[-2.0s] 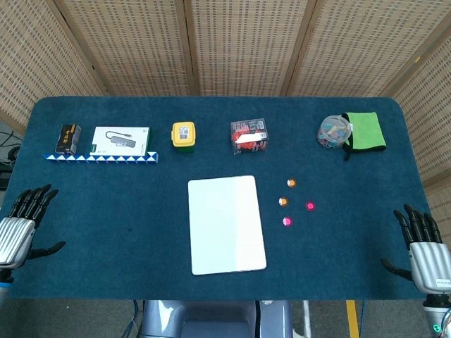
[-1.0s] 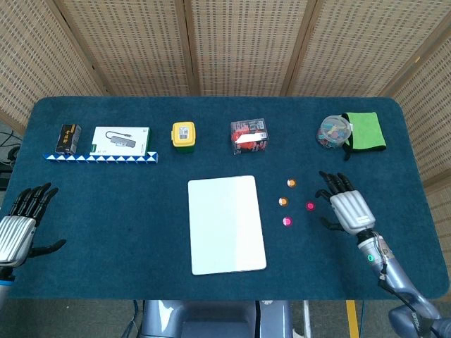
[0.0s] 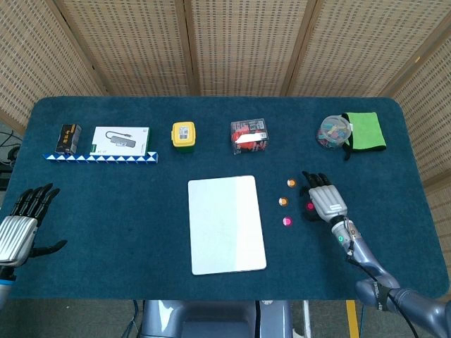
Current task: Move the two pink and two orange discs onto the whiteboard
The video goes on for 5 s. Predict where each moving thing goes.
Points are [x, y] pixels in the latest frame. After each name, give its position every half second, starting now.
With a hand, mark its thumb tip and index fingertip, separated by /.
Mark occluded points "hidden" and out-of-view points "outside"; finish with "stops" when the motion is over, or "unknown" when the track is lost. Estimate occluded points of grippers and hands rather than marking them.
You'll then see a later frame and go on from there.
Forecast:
pink disc: [310, 206] [310, 206] [309, 207] [289, 204] [247, 198] [224, 202] stops
orange disc: [291, 183] [291, 183] [291, 183] [291, 183] [291, 183] [291, 183] hidden [291, 183] [291, 183] [290, 185] [271, 192]
right robot hand: [304, 213]/[301, 195] [306, 212]/[305, 197] [305, 212]/[306, 200] [286, 209]/[287, 198] [243, 204]/[243, 192] [229, 206]/[226, 191] [268, 187]/[266, 168] [289, 189]/[288, 176] [289, 189]/[290, 177] [288, 190]/[288, 179] [269, 197]/[269, 186]

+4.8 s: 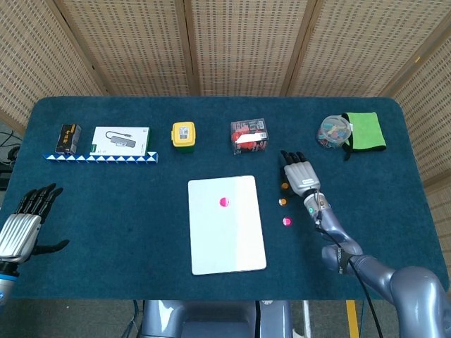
orange disc: [285, 186] [251, 200] [245, 201] stops
orange disc: [283, 201] hidden [283, 201] [283, 201] [283, 201] [283, 201] [279, 202] [271, 204] [246, 211] [245, 215] [246, 216]
right robot hand: [283, 192]/[283, 180] [248, 205]/[247, 194] [247, 205]/[240, 181] [280, 205]/[278, 187] [288, 208]/[287, 190] [285, 208]/[285, 194] [281, 208]/[281, 195] [273, 209]/[272, 198] [248, 217]/[246, 206] [247, 220]/[245, 209] [250, 220]/[244, 202]

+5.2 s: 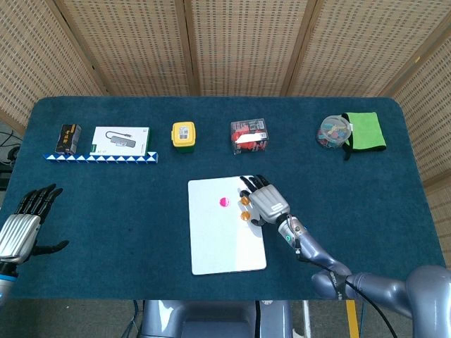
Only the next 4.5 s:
pink disc: hidden hidden [287, 221] [287, 221] [286, 223] [256, 213] [234, 215] [234, 215] stops
right robot hand: [252, 220]/[241, 196] [279, 224]/[271, 206] [284, 227]/[280, 213] [285, 227]/[283, 215] [283, 228]/[283, 216] [252, 220]/[252, 209] [230, 222]/[230, 211] [230, 221]/[230, 211] [229, 219]/[227, 210] [228, 218]/[226, 208]

